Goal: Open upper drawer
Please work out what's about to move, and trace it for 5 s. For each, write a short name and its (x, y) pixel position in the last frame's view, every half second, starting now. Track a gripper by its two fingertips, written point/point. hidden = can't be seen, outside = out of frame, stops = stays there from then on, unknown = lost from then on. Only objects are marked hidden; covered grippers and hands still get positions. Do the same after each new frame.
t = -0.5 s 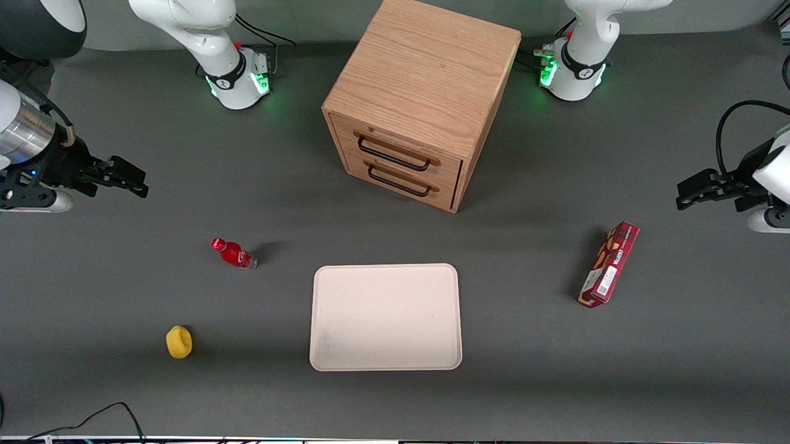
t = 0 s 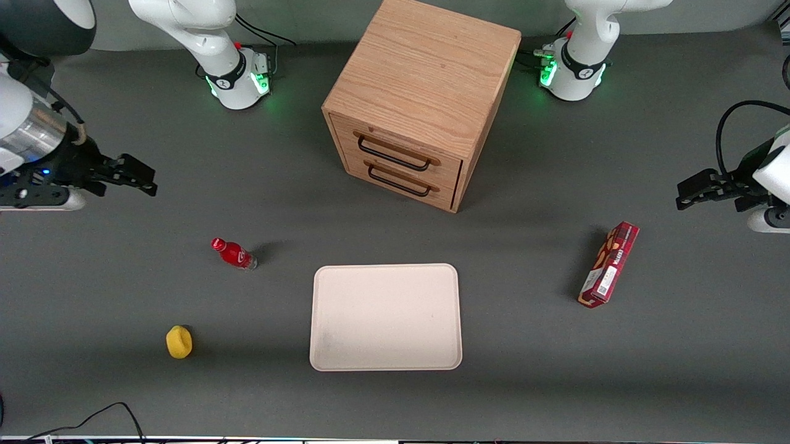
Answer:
upper wooden drawer with black handle: (416, 106) (416, 106) (416, 106) (416, 106) (416, 106) (416, 106) (414, 112) (402, 137) (390, 162) (381, 181) (374, 195)
gripper: (109, 192)/(156, 192) (235, 196)/(276, 176) (332, 209)/(357, 173) (370, 187)/(388, 150) (376, 185)/(392, 149) (380, 193)/(396, 158) (378, 202)/(392, 167) (355, 234)/(372, 198) (339, 257)/(359, 222) (320, 280)/(342, 244) (301, 293)/(325, 258)

